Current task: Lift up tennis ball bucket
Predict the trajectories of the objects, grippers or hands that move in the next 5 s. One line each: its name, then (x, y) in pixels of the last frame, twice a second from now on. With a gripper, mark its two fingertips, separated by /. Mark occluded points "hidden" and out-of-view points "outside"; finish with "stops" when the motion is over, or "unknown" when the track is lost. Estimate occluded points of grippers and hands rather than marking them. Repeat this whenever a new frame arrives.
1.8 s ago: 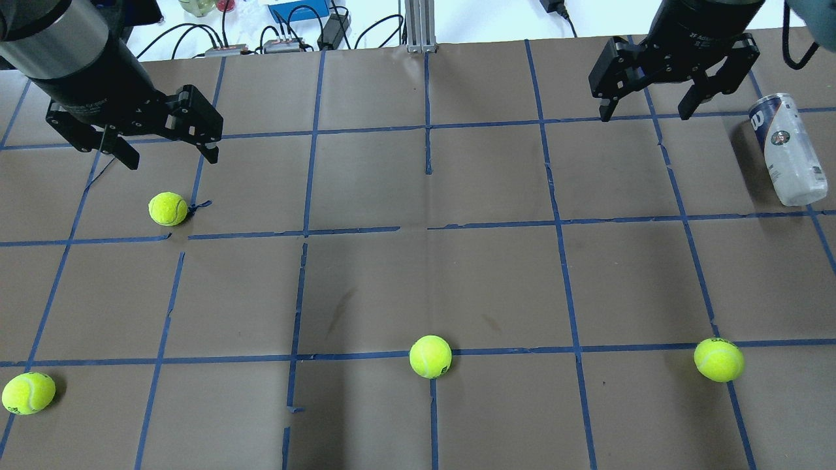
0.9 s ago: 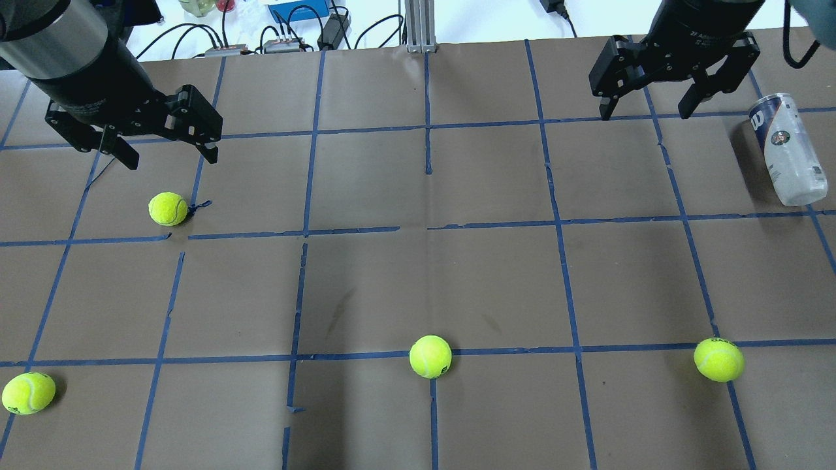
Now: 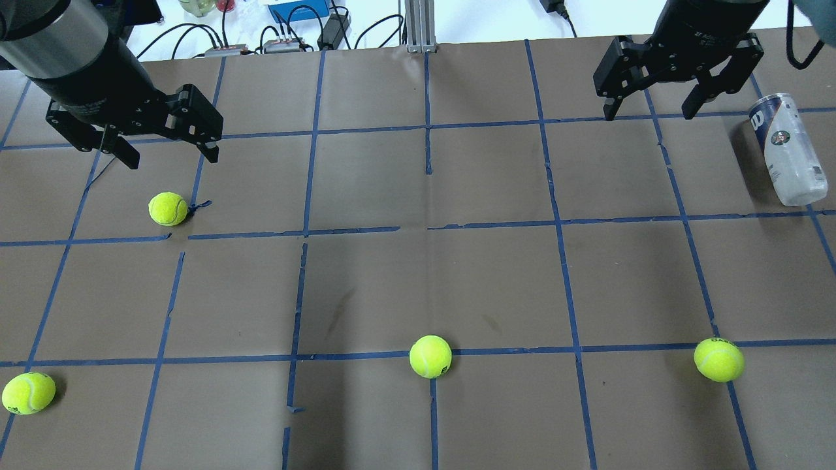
white and navy tennis ball can: (788, 149) (788, 149) (788, 149) (788, 149) (788, 149) (788, 149) (788, 149) (788, 151) (795, 143) (770, 134) (669, 124)
robot's right gripper: (610, 114)/(682, 114) (623, 106)/(694, 108) (661, 90)/(721, 92) (727, 77)/(783, 75) (770, 85)/(823, 80) (761, 104)/(810, 99) (754, 113)/(801, 108) (752, 116)/(796, 111) (765, 106)/(798, 101) (729, 92)/(759, 85) (616, 87)/(641, 74)

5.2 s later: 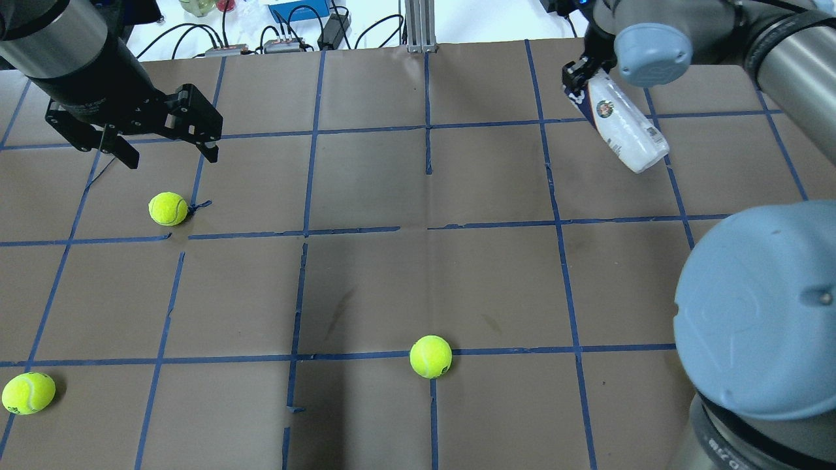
white and navy tennis ball can: (622, 121) (514, 140) (467, 156) (415, 168) (401, 181) (387, 194) (383, 202) stops
robot's left gripper: (139, 162)/(212, 156) (139, 162)/(212, 156) (138, 162)/(211, 156) (137, 162)/(210, 157) (139, 163)/(212, 157) (140, 163)/(212, 157) (142, 168)/(212, 159) (172, 195)/(228, 181) (230, 206)/(272, 194) (286, 209)/(314, 191) (320, 205)/(341, 184)
robot's right gripper: (575, 91)/(599, 76) (464, 117)/(483, 97) (413, 145)/(425, 122) (363, 176)/(366, 148) (341, 194)/(343, 161) (361, 171)/(368, 124) (471, 103)/(491, 60) (555, 84)/(588, 43) (579, 85)/(631, 62) (613, 95)/(677, 79) (624, 110)/(695, 101)

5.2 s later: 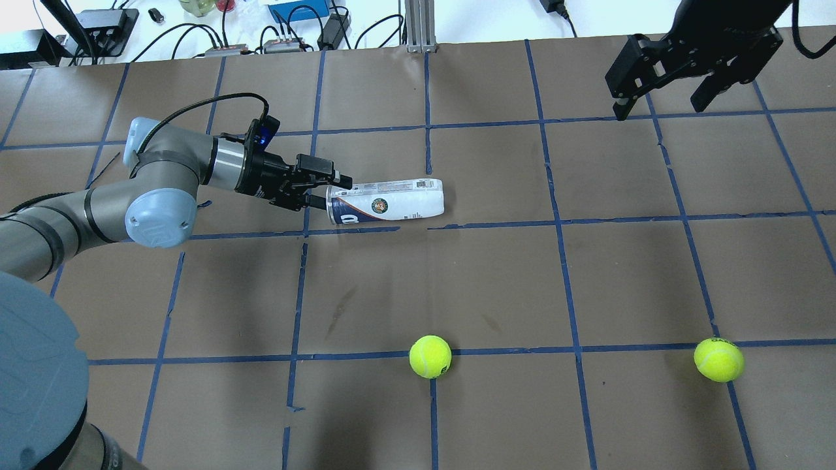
white and navy tennis ball can: (385, 201) (386, 201) (393, 199) (389, 187) (364, 119) (312, 97) (310, 90) (341, 111) (353, 128) (350, 134) (338, 133)
robot's left gripper: (327, 203)/(349, 184) (334, 202)/(355, 183) (345, 194)/(355, 184) (350, 154)/(351, 151) (340, 83)/(342, 81) (317, 64)/(320, 64) (329, 68)/(332, 69) (357, 90)/(359, 91) (365, 109)/(368, 110) (358, 110)/(374, 116) (329, 83)/(378, 102)
robot's right gripper: (620, 113)/(692, 106) (612, 128)/(685, 124) (611, 138)/(685, 135) (609, 140)/(684, 137) (610, 141)/(684, 138) (620, 146)/(696, 140) stops

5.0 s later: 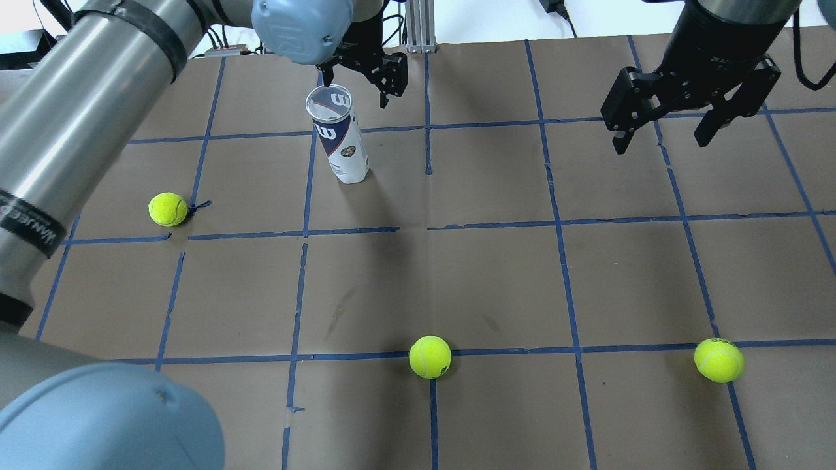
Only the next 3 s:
robot's left gripper: (328, 83)/(378, 101) (256, 63)/(319, 74) (198, 138)/(265, 143) (177, 160)/(246, 155) (175, 154)/(245, 147) stops

